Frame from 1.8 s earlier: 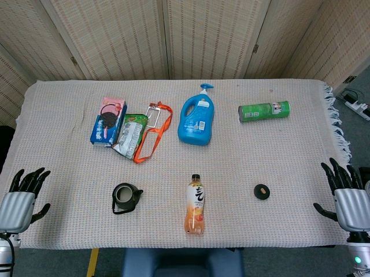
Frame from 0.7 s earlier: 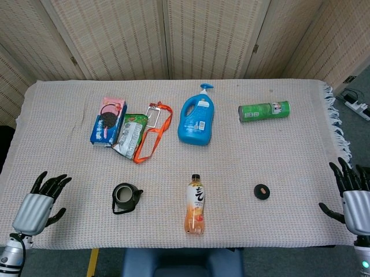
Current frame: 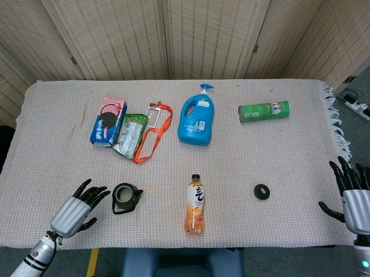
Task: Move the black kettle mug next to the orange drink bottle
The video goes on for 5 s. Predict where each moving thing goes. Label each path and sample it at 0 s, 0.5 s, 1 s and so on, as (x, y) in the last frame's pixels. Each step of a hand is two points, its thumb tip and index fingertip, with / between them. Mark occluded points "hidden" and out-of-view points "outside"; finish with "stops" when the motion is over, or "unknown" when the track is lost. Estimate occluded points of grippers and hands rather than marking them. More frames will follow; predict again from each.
black kettle mug: (126, 198) (126, 198) (126, 198) (125, 194) (124, 192) (125, 191) (131, 191) (147, 186) (171, 179) (185, 169) (195, 164)
left robot hand: (95, 219)/(110, 192) (112, 217)/(127, 192) (124, 214)/(139, 191) (116, 207)/(125, 184) (113, 200)/(120, 182) (117, 198)/(126, 182) (122, 194)/(131, 178) (138, 186)/(148, 171) (163, 175)/(174, 163) (183, 165)/(192, 155) (198, 161)/(206, 151)
right robot hand: (320, 203)/(330, 162) (321, 202)/(333, 161) (323, 202)/(335, 162) (324, 202)/(336, 162) (324, 202)/(337, 162) (325, 202)/(338, 162) (326, 203)/(340, 163) stops

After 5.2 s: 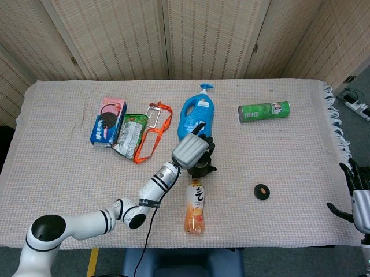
black kettle mug: (200, 163) (209, 171) (213, 169) stops
left robot hand: (204, 161)/(212, 150) (214, 168)/(222, 159) (219, 167)/(227, 155) (219, 168)/(228, 153) (212, 169)/(226, 142) (172, 154)/(185, 120) (111, 152)/(114, 116) (69, 168)/(69, 135) (56, 180)/(54, 147) (52, 182)/(49, 149) (50, 183)/(47, 150)
right robot hand: (327, 203)/(340, 163) (330, 203)/(342, 163) (330, 203)/(342, 163) (330, 203)/(343, 163) (328, 203)/(341, 163) (323, 203)/(333, 163) (310, 205)/(311, 166) (300, 210)/(294, 175) (288, 211)/(278, 180) (275, 206)/(264, 181) (266, 203)/(256, 183)

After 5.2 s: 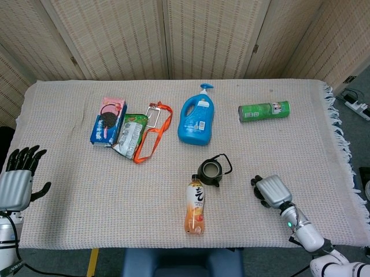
round black lid: (262, 192) (261, 192) (244, 185) (221, 171) (211, 170) stops
left robot hand: (50, 183)/(46, 151) (49, 184)/(46, 151) (47, 183)/(43, 150) (47, 183)/(43, 150) (45, 184)/(41, 151) (45, 183)/(40, 150) (45, 184)/(40, 151) (45, 185)/(40, 152) (45, 185)/(40, 152) (43, 185)/(38, 153) (42, 189)/(37, 156)
right robot hand: (262, 201)/(253, 184) (261, 199)/(254, 184) (245, 194)/(236, 178) (222, 179)/(211, 164) (213, 177)/(202, 161) (211, 178)/(196, 157) (214, 181)/(199, 165) (218, 185)/(206, 172) (221, 187)/(210, 172) (236, 185)/(224, 166) (277, 188)/(270, 159)

